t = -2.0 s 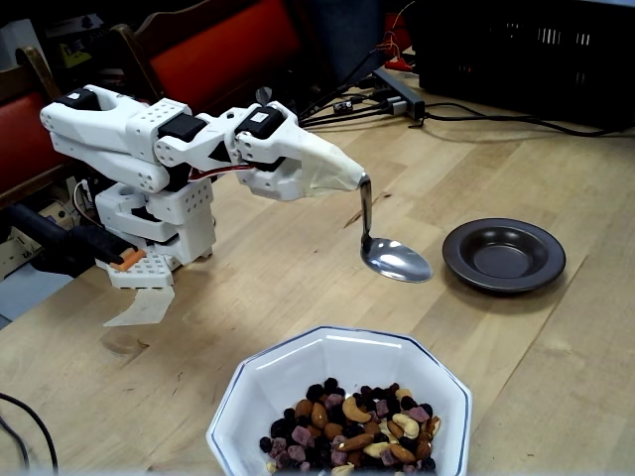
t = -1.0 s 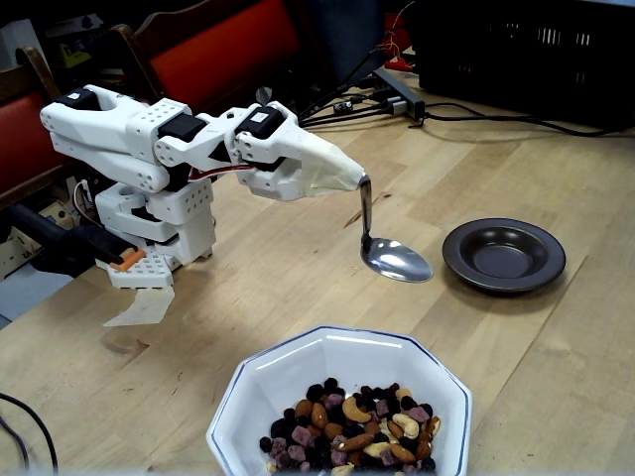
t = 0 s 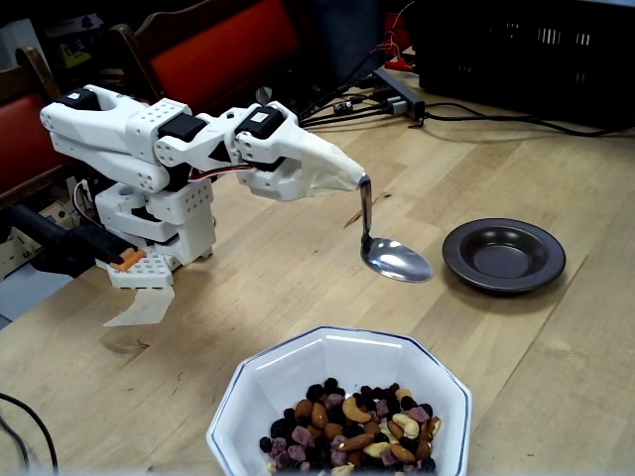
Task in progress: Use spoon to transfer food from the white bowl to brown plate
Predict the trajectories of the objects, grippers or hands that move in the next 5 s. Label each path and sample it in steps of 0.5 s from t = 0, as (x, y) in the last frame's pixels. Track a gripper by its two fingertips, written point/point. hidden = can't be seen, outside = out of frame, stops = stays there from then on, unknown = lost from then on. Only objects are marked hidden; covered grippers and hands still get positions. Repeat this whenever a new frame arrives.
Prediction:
metal spoon: (387, 246) (387, 246) (387, 246) (387, 246) (387, 246) (387, 246) (388, 255) (405, 233) (417, 231) (427, 240) (437, 252)
white robot gripper: (363, 174)/(358, 185) (363, 174)/(358, 185) (363, 174)/(358, 185) (363, 174)/(358, 185) (363, 174)/(358, 185) (363, 174)/(358, 185) (373, 181)/(367, 193) (389, 153)/(383, 165) (395, 149)/(389, 163) (402, 158)/(397, 172) (411, 169)/(406, 183)

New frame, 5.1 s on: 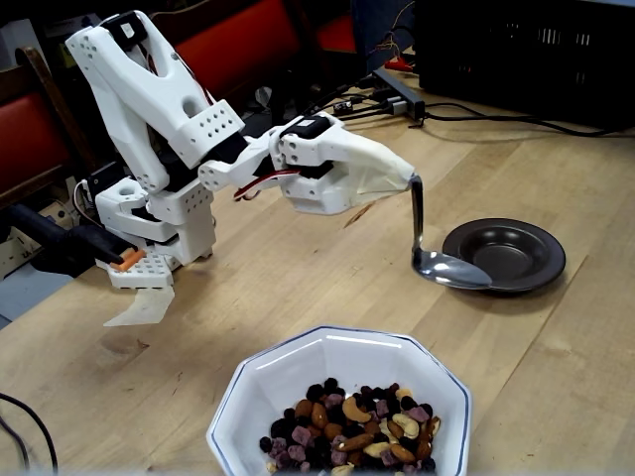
metal spoon: (439, 255) (360, 313) (289, 382) (288, 393) (287, 404) (286, 415) (278, 413) (285, 416) (303, 413) (322, 410) (340, 407)
portion of nuts and dried fruit: (327, 431) (327, 431) (327, 431) (327, 431) (327, 431) (327, 431) (327, 431) (327, 431) (336, 429) (345, 426) (353, 423)
white robot gripper: (413, 172)/(408, 185) (345, 217)/(338, 233) (300, 295)/(291, 306) (305, 305)/(295, 316) (310, 316)/(300, 325) (316, 326)/(305, 334) (314, 326)/(303, 334) (319, 331)/(308, 339) (336, 330)/(325, 338) (353, 329)/(343, 337) (370, 327)/(360, 335)

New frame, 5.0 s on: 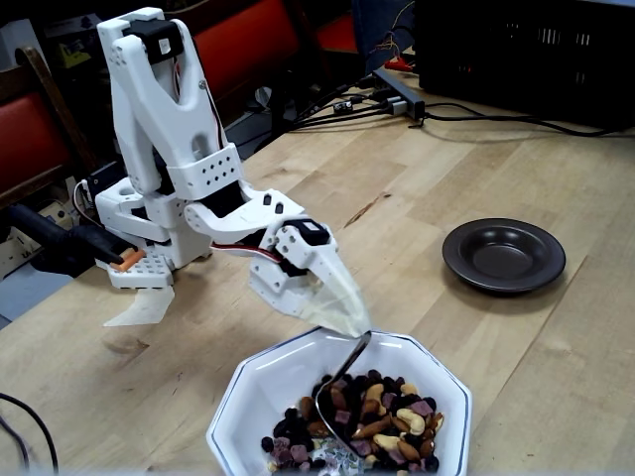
metal spoon: (340, 407) (350, 398) (359, 390) (375, 381) (400, 372) (405, 370) (404, 365) (410, 354) (413, 353) (411, 348) (412, 323)
white octagonal bowl: (339, 421) (343, 418) (347, 415) (351, 412) (354, 409) stops
portion of nuts and dried fruit: (353, 423) (361, 415) (369, 407) (384, 399) (408, 389) (413, 387) (413, 383) (418, 370) (420, 367) (420, 364) (424, 339)
white robot gripper: (370, 327)/(360, 335) (374, 322)/(364, 330) (378, 316)/(369, 325) (387, 308)/(379, 318) (406, 296)/(398, 308) (410, 294)/(402, 305) (406, 288)/(398, 300) (403, 273)/(396, 286) (403, 270)/(396, 283) (403, 267)/(395, 279) (399, 239)/(392, 251)

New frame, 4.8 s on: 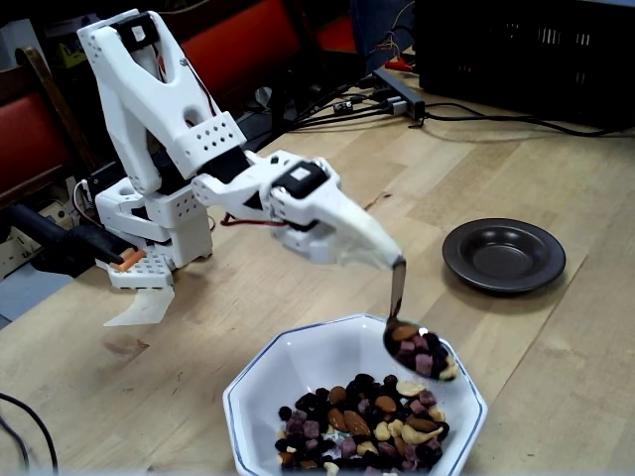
metal spoon: (411, 335) (415, 304) (448, 266) (478, 227) (491, 189) (492, 169) (485, 173) (469, 199) (461, 211) (461, 211) (465, 224)
portion of nuts and dried fruit: (422, 351) (427, 321) (461, 282) (492, 241) (505, 201) (506, 179) (498, 183) (480, 209) (471, 221) (471, 221) (476, 234)
white robot gripper: (402, 254)/(394, 266) (395, 216)/(388, 230) (426, 186)/(420, 200) (455, 156)/(450, 169) (467, 123)/(464, 136) (468, 105)/(466, 118) (464, 110)/(462, 123) (452, 138)/(449, 150) (446, 151)/(443, 163) (446, 151)/(443, 163) (455, 163)/(452, 175)

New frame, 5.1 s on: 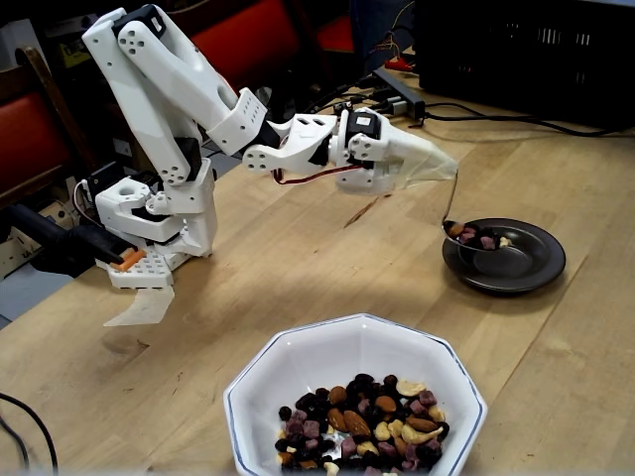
metal spoon: (466, 227) (464, 237) (462, 247) (464, 249) (465, 249) (476, 229) (487, 210) (464, 218) (438, 219) (408, 253) (387, 287)
portion of nuts and dried fruit: (477, 237) (481, 248) (485, 260) (502, 262) stops
white robot gripper: (457, 166)/(454, 178) (456, 173)/(453, 184) (455, 180)/(451, 190) (455, 180)/(451, 189) (456, 180)/(452, 189) (462, 159)/(458, 170) (468, 138)/(464, 150) (449, 144)/(444, 156) (423, 148)/(418, 160) (395, 181)/(389, 193) (377, 214)/(370, 226)

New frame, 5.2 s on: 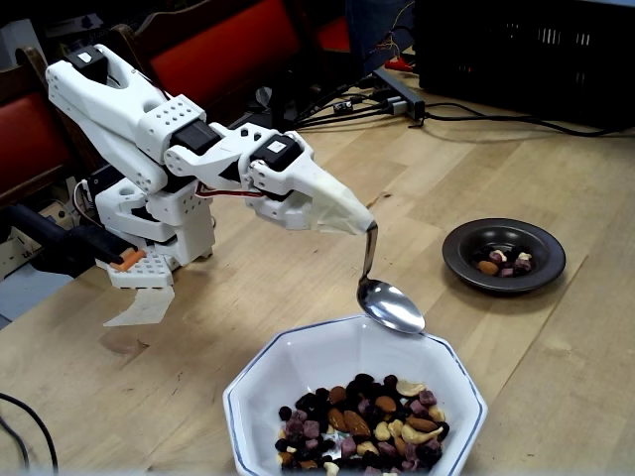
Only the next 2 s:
metal spoon: (384, 292) (381, 292) (382, 263) (381, 253) (377, 269)
white robot gripper: (374, 219)/(367, 231) (371, 221)/(364, 232) (362, 188)/(356, 201) (358, 178)/(352, 191) (360, 196)/(353, 209)

